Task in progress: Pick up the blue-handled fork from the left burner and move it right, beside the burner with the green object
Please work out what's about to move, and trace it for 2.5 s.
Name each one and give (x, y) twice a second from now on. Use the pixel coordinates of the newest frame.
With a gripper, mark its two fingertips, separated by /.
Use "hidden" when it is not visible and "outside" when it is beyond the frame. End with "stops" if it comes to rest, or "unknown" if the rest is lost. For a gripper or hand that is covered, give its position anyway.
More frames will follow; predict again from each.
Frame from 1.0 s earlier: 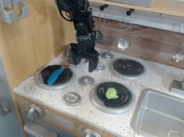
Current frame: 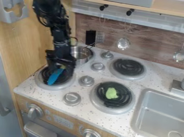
blue-handled fork: (58, 74) (58, 74) (58, 74) (64, 76) (88, 77) (97, 76)
black robot gripper: (52, 72)/(69, 77) (47, 71)/(63, 76) (49, 76)/(62, 80) (59, 78)/(66, 80) (83, 78)/(90, 81) (91, 78)/(99, 81)

